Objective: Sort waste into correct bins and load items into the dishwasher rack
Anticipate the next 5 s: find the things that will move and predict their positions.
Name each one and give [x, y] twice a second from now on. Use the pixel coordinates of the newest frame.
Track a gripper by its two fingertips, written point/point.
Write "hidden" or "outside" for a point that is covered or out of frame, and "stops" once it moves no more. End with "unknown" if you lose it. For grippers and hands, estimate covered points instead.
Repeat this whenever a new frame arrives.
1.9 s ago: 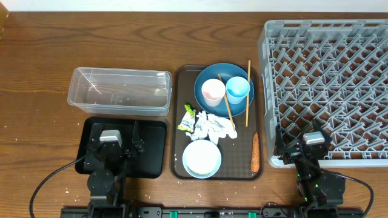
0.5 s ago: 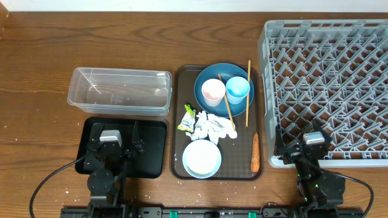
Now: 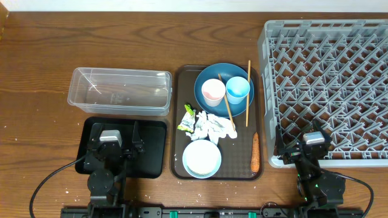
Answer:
crumpled white napkin: [213, 127] [213, 127] [213, 127] [213, 127] [213, 127] [213, 127] [213, 127] [213, 127] [214, 128] [219, 121] [189, 92]
robot's left gripper: [105, 125]/[136, 123] [105, 125]/[136, 123] [105, 125]/[135, 122] [129, 119]/[158, 129] [147, 121]/[172, 132] [185, 125]/[212, 139] [197, 120]/[221, 130] [197, 117]/[218, 123] [202, 123]/[210, 125] [208, 116]/[209, 117] [180, 85]/[181, 85]

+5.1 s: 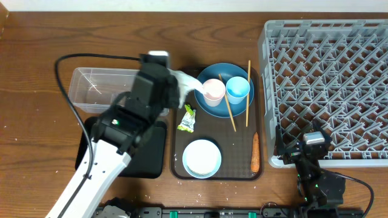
crumpled white napkin: [181, 85] [140, 82] [133, 93] stops
green and white wrapper: [187, 119] [187, 119] [187, 119] [187, 119] [187, 119] [187, 119] [187, 119] [187, 119] [187, 119] [177, 110] [153, 89]
robot's left gripper: [166, 80]/[167, 80] [124, 79]/[124, 78] [114, 91]/[126, 88] [120, 72]/[140, 65] [146, 97]/[164, 91] [177, 112]/[193, 110] [184, 119]/[200, 118] [185, 122]/[200, 122] [189, 121]/[195, 121] [190, 112]/[191, 112] [156, 87]/[157, 86]

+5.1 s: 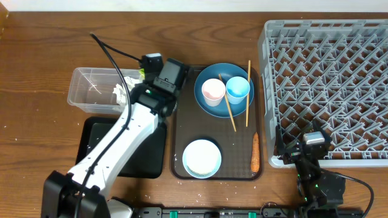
green and white wrapper: [146, 83] hidden hidden hidden [156, 101] stops
light blue bowl: [202, 159] [202, 159] [202, 159] [202, 159] [202, 159] [202, 159] [202, 159] [200, 157] [196, 153] [173, 148] [146, 143]
white rice: [202, 158] [202, 158] [202, 158] [202, 158] [202, 158] [202, 158] [202, 158] [200, 156] [196, 152] [171, 148] [144, 144]
robot's left gripper: [148, 85]/[149, 85] [144, 89]/[148, 88] [143, 91]/[156, 89] [181, 117]/[195, 117] [216, 155]/[227, 158] [215, 165]/[226, 169] [214, 161]/[223, 164] [215, 163]/[216, 163] [212, 159]/[212, 159] [177, 136]/[178, 136] [145, 126]/[146, 126]

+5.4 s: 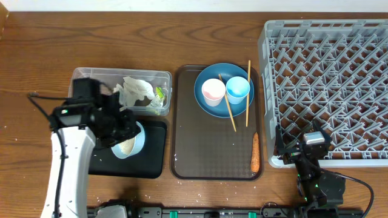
light blue bowl: [127, 139] [122, 138] [122, 132] [124, 128] [124, 126] [124, 125] [125, 126] [130, 131] [149, 132] [178, 127] [202, 139]
white rice: [124, 141] [116, 147] [116, 152] [119, 152] [121, 152] stops
robot's left gripper: [138, 131]/[139, 131] [123, 132]/[123, 132] [121, 125]/[121, 125] [121, 121]/[121, 121] [121, 121]/[121, 121] [119, 117]/[119, 117] [118, 116]/[118, 116] [127, 123]/[127, 123] [149, 125]/[149, 124] [185, 123]/[186, 123] [216, 138]/[217, 138]

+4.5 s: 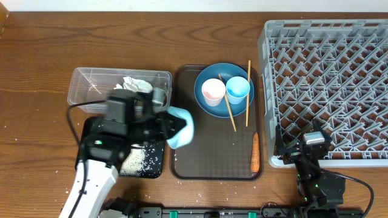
light blue bowl: [178, 127] [202, 139] [210, 144] [211, 143] stops
robot's left gripper: [185, 123]/[186, 123] [216, 138]/[217, 138] [221, 145]/[225, 145] [221, 148]/[231, 149] [235, 154]/[245, 157] [245, 158]/[255, 162] [247, 155]/[259, 160] [247, 156]/[259, 161] [240, 156]/[253, 161] [245, 152]/[258, 158] [241, 152]/[253, 157]

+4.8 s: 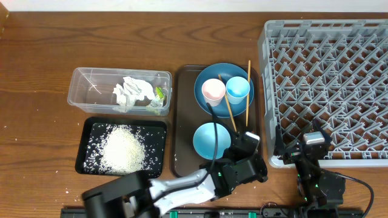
orange carrot: hidden [255, 153] [253, 150] [226, 144] hidden hidden [152, 151] [152, 151] hidden hidden hidden
robot's left gripper: [242, 151]/[255, 156] [243, 153]/[250, 156] [244, 153]/[250, 156] [228, 148]/[234, 151] [161, 141]/[167, 142] [145, 147]/[151, 146] [147, 150]/[153, 150] [147, 151]/[156, 150] [147, 151]/[157, 150] [179, 142]/[191, 142] [202, 124]/[214, 124]

